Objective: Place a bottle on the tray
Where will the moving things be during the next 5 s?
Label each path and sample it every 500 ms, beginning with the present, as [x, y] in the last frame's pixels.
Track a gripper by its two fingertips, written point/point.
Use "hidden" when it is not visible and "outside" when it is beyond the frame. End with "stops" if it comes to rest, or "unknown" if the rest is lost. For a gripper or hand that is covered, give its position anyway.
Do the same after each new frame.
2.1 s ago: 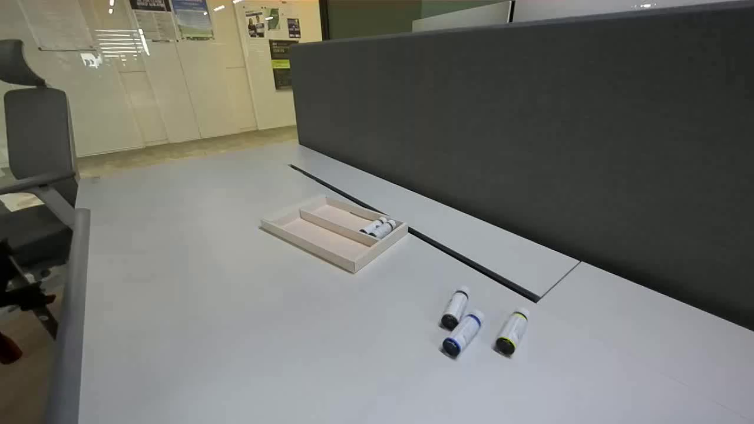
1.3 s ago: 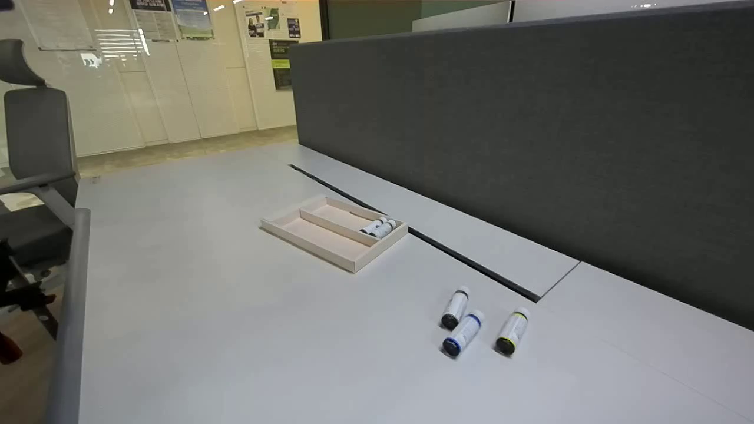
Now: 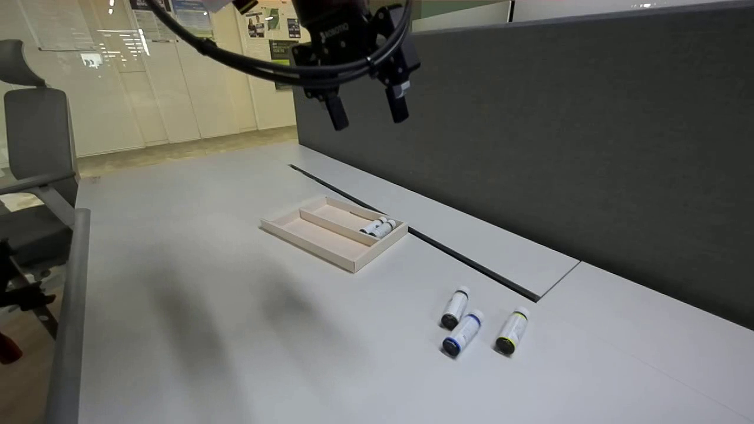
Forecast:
white bottle with black cap: [455, 307] [455, 307] [455, 307] [455, 307] [455, 307] [455, 307] [455, 307] [451, 306] [445, 310] [439, 315] [437, 312]
gripper: [402, 118]/[346, 127] [401, 118]/[345, 127] [470, 139]/[407, 143] [491, 213]/[428, 201] [490, 212]/[428, 200] [482, 257]/[425, 240] [479, 301]/[427, 281] [477, 303]/[447, 292] [456, 296]/[454, 295] [456, 306]/[439, 298] [468, 319]/[425, 296]

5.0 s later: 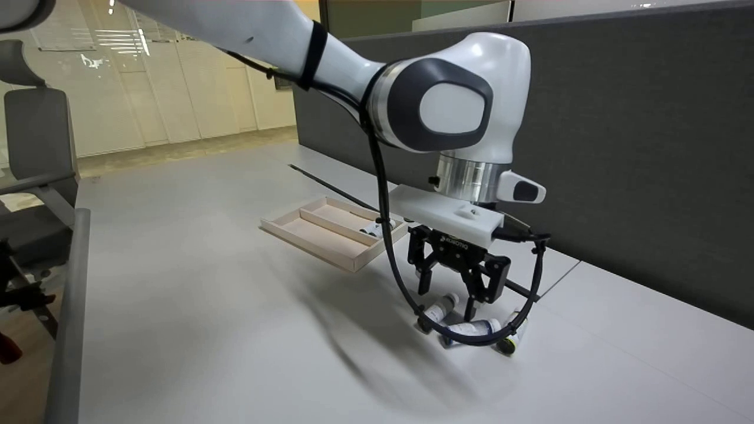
white bottle with black cap: [437, 312] [435, 313] [431, 286] [413, 241] [386, 212] [359, 202] [349, 217] [350, 218] [354, 216] stops
gripper: [468, 319]/[425, 296] [453, 318]/[429, 305] [448, 291]/[434, 285] [427, 242]/[415, 239] [396, 202]/[385, 200] [371, 202]/[361, 199] [359, 221]/[350, 217] [358, 221]/[350, 217] [363, 218]/[354, 214] [368, 216]/[360, 212] [371, 222]/[363, 218]

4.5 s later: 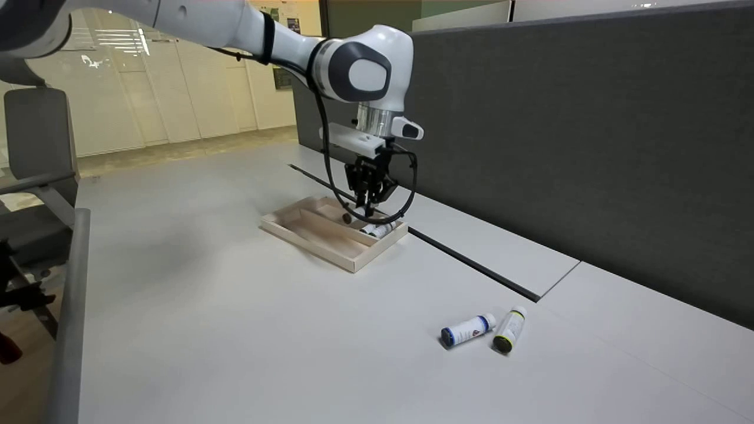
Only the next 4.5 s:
white bottle with black cap: [357, 214] [359, 218] [360, 223] [361, 223] [362, 223] [363, 223] [369, 225] stops
gripper: [369, 216]/[360, 212] [372, 222]/[364, 218] [378, 220]/[363, 212] [373, 200]/[359, 194] [345, 205]/[345, 205] [350, 226]/[349, 226] [359, 225]/[359, 225] [368, 222]/[368, 221] [382, 189]/[378, 187] [415, 136]/[389, 131]

